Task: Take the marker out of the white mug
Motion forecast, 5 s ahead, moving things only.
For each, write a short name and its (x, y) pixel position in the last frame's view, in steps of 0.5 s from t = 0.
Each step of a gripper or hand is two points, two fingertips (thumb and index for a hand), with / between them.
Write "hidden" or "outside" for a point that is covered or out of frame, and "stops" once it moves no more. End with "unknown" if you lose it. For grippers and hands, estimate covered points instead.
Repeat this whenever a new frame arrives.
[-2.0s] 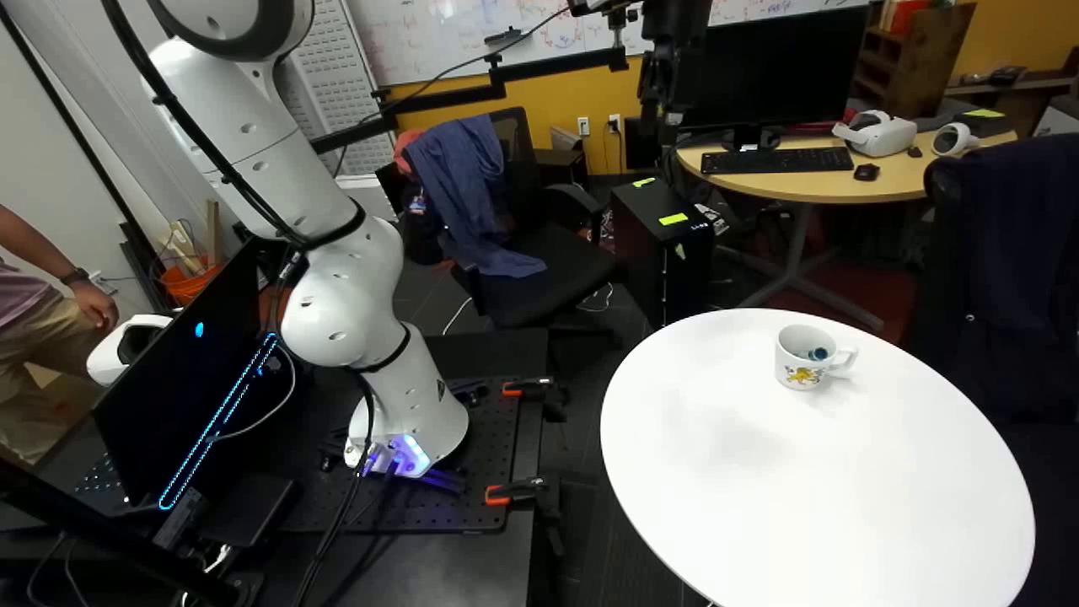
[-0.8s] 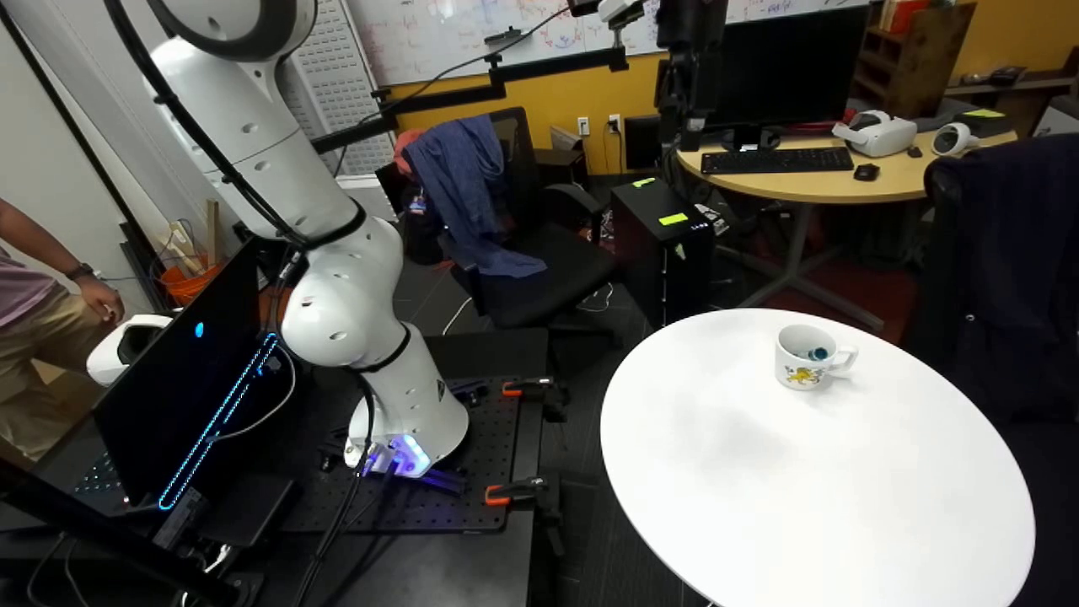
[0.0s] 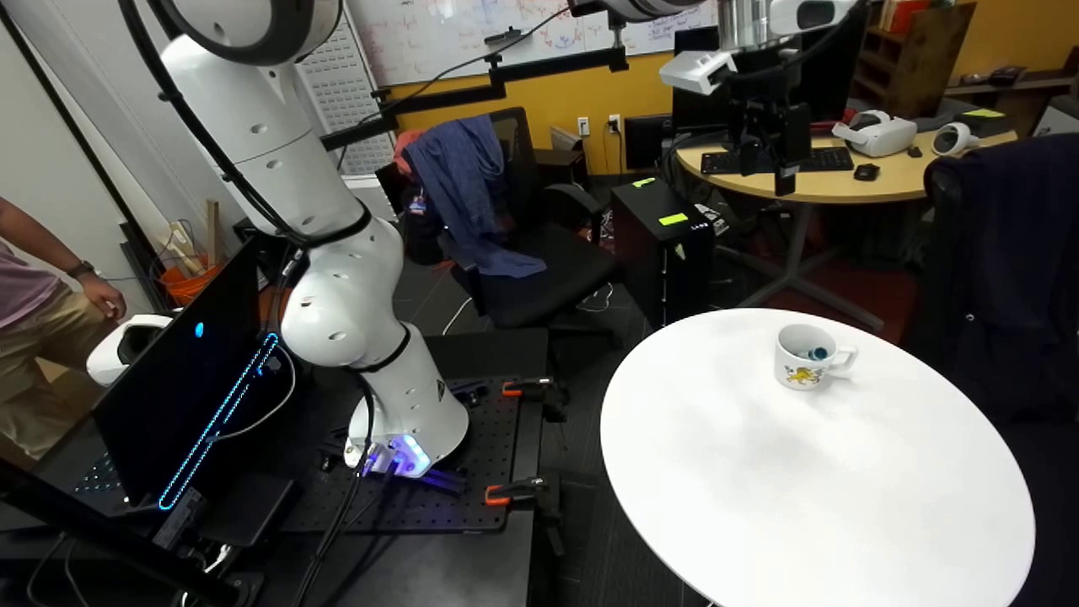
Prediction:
human hand on the right: (103, 314)/(116, 319) (105, 309)/(118, 316) (107, 304)/(120, 313) (107, 300)/(121, 309) (106, 290)/(122, 301) (106, 273)/(126, 286) (107, 269)/(129, 282) stops
gripper: (786, 191)/(751, 174) (801, 224)/(765, 198) (809, 252)/(776, 217) (809, 280)/(779, 239) (812, 307)/(782, 263) (838, 332)/(808, 285) (852, 344)/(824, 297) (853, 359)/(827, 311) (845, 368)/(822, 320) (840, 370)/(818, 322) (834, 371)/(815, 326)

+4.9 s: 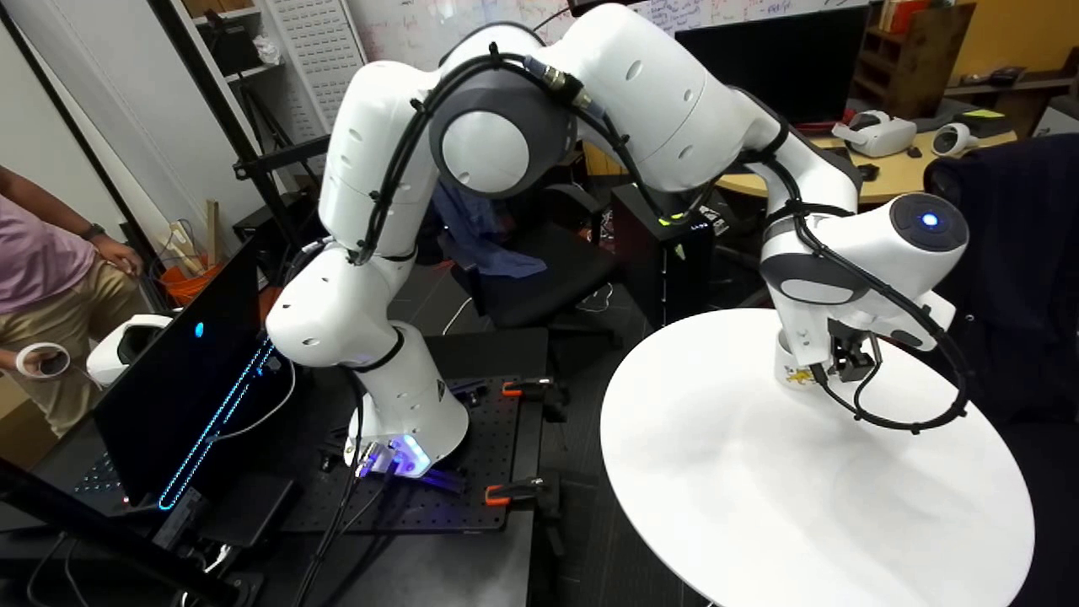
green marker: hidden hidden hidden hidden hidden hidden (813, 342) (820, 298) (852, 283) (837, 326) (815, 377)
human hand on the left: (35, 357)/(46, 369) (31, 357)/(41, 369) (20, 355)/(29, 367) (11, 351)/(18, 364) outside outside outside outside outside outside outside
gripper: (835, 372)/(815, 325) (827, 363)/(817, 336) (829, 366)/(817, 334) (831, 371)/(816, 329) (825, 367)/(813, 330) (814, 352)/(811, 339) (813, 343)/(810, 331) (831, 288)/(826, 275) (858, 276)/(853, 263) (860, 357)/(858, 344) (817, 379)/(815, 370)

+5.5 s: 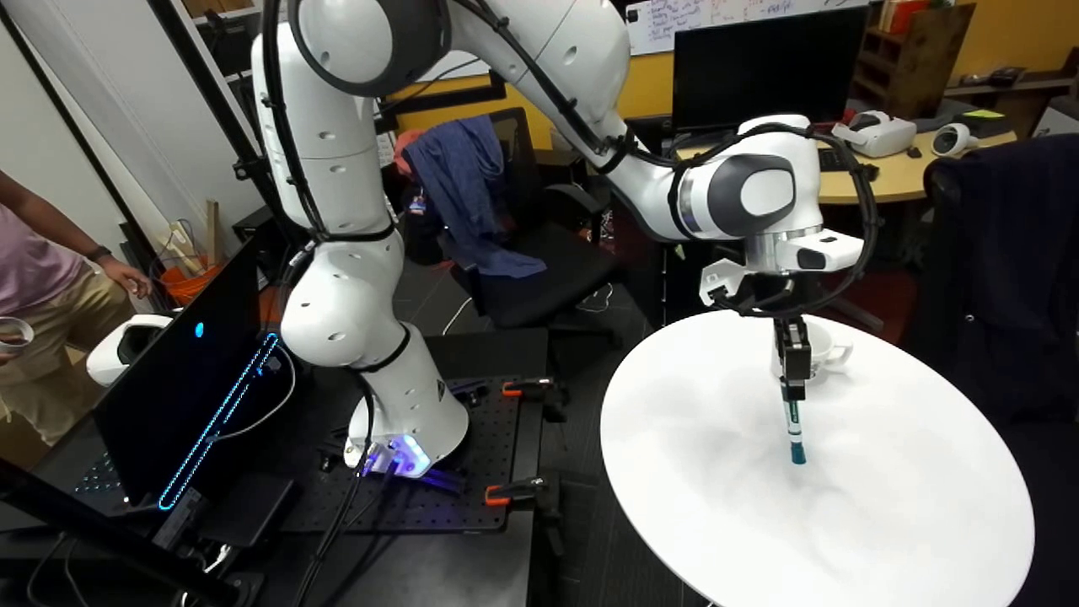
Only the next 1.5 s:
green marker: (794, 425) (775, 466) (772, 479) (772, 479)
gripper: (798, 397)/(795, 390) (804, 407)/(797, 389) (818, 392)/(807, 363) (824, 327)/(811, 293)

